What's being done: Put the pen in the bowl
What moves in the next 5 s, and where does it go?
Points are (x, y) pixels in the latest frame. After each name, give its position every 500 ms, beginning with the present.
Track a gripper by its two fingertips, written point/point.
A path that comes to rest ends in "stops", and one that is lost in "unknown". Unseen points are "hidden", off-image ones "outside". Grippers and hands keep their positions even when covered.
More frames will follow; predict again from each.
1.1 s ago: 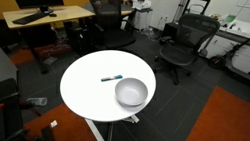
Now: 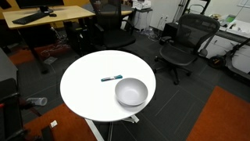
gripper: (8, 6)/outside (40, 17)/(34, 8) (71, 31)/(64, 22) (88, 49)/(82, 40) (95, 59)/(90, 50) (103, 66)/(99, 56) (111, 71)/(108, 61) (115, 75)/(113, 65) (114, 79)/(112, 69) (112, 82)/(110, 73) (113, 79)/(112, 75)

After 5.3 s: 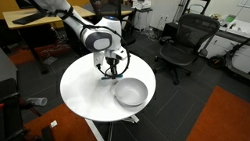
teal marker pen: (112, 77) (119, 67) (127, 59) (136, 60) (140, 71) (139, 80) (134, 90) (130, 97) stops
gripper: (114, 78)/(114, 77) (119, 72)/(119, 70) (130, 58)/(129, 56) (138, 61)/(137, 59) (142, 74)/(142, 71) (141, 84)/(141, 81) (140, 88)/(139, 82) (146, 81)/(143, 68) (145, 58)/(142, 46) (132, 45)/(130, 33) (129, 44)/(127, 33)

